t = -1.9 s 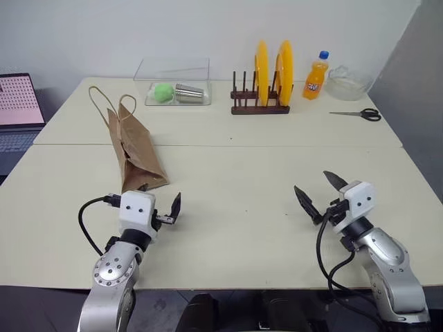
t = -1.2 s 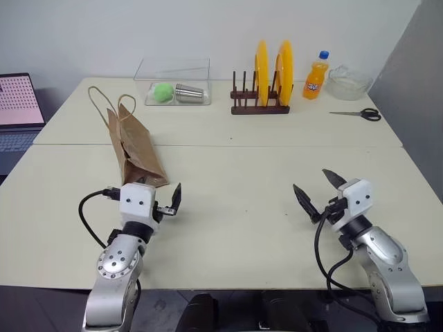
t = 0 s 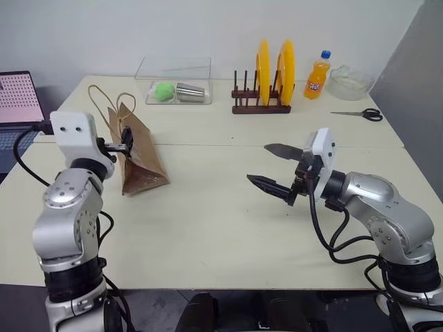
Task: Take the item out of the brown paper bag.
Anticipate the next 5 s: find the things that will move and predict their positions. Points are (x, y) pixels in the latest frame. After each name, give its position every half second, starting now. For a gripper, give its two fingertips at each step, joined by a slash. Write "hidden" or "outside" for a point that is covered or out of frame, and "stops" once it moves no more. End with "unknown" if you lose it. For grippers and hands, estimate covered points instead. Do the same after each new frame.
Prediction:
brown paper bag: (136, 150) (136, 150) (136, 150) (137, 148) (140, 143) (185, 132) (230, 121) (246, 136) (245, 143) (242, 141) (238, 142)
left gripper: (86, 129)/(128, 127) (90, 119)/(130, 118) (95, 109)/(131, 109) (110, 93)/(125, 94) (122, 73)/(126, 76) (182, 57)/(185, 61) (243, 41)/(244, 45) (268, 70)/(269, 74) (264, 82)/(264, 86) (252, 77)/(254, 82) (242, 74)/(251, 92)
right gripper: (246, 176)/(264, 147) (247, 176)/(259, 141) (248, 176)/(255, 136) (249, 179)/(254, 138) (251, 182)/(257, 141) (264, 187)/(277, 151) (278, 192)/(298, 161) (287, 197)/(313, 171) (288, 195)/(317, 172) (285, 193)/(314, 171) (281, 194)/(310, 170)

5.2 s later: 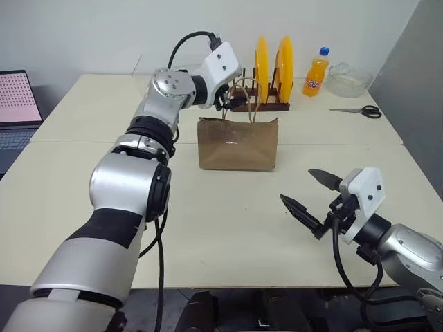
brown paper bag: (237, 142) (235, 143) (235, 143) (235, 143) (231, 154) (232, 187) (237, 187) (235, 188) (235, 188) (236, 187) (238, 183)
left gripper: (239, 73)/(250, 98) (213, 93)/(223, 120) (192, 136)/(208, 164) (192, 160)/(215, 183) (195, 174)/(216, 200) (199, 199)/(213, 232) (204, 190)/(206, 231) (229, 201)/(217, 238) (243, 218)/(227, 246) (251, 220)/(243, 232) (254, 205)/(253, 208)
right gripper: (280, 194)/(308, 170) (269, 187)/(293, 160) (269, 113)/(272, 107) (252, 116)/(255, 112) (248, 137)/(250, 134) (242, 173)/(243, 169) (257, 189)/(259, 179) (264, 240)/(273, 207) (267, 246)/(276, 214) (269, 252)/(276, 219) (258, 252)/(262, 220)

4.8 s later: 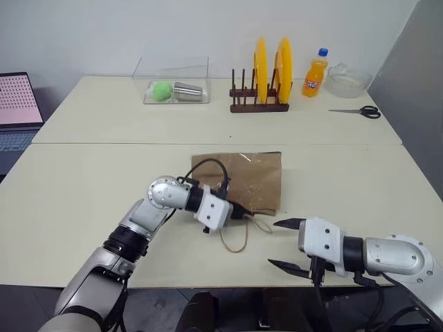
brown paper bag: (237, 185) (239, 179) (239, 178) (242, 175) (242, 172) (242, 172) (242, 172) (243, 172) (242, 170) (238, 167) (234, 163)
cola bottle with red cap: hidden hidden hidden (241, 180) (242, 177) (242, 177) (242, 177) (242, 177) (241, 176) (232, 174) (221, 159)
left gripper: (253, 213)/(251, 216) (257, 192)/(256, 196) (258, 182)/(257, 185) (264, 147)/(263, 150) (260, 116)/(260, 120) (260, 122)/(259, 126) (260, 124)/(259, 127) (262, 123)/(261, 126) (262, 122)/(262, 125) (253, 122)/(253, 125) (244, 122)/(244, 125)
right gripper: (268, 259)/(273, 223) (244, 241)/(246, 215) (237, 232)/(237, 222) (242, 234)/(241, 232) (241, 234)/(240, 228) (248, 216)/(255, 187) (235, 190)/(241, 171) (232, 185)/(237, 168) (231, 183)/(234, 168) (228, 184)/(230, 162) (228, 178)/(230, 140)

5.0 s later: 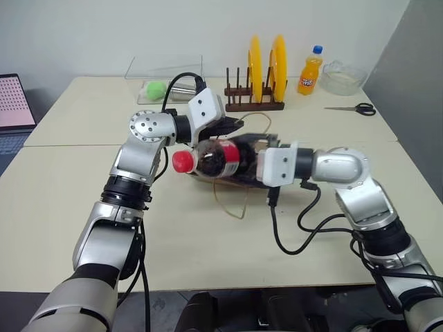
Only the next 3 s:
brown paper bag: (234, 163) (234, 163) (233, 163) (233, 163) (234, 163) (234, 154) (235, 151)
cola bottle with red cap: (221, 159) (296, 91) (309, 167) stops
left gripper: (244, 122)/(244, 125) (242, 122)/(241, 126) (244, 119)/(243, 122) (244, 119)/(243, 122) (242, 117)/(242, 120) (228, 88)/(239, 119) (178, 122)/(204, 143)
right gripper: (228, 178)/(230, 140) (293, 113)/(313, 72) (309, 177)/(313, 158) (313, 181)/(318, 157) (293, 176)/(314, 144) (272, 175)/(301, 150) (281, 175)/(312, 155)

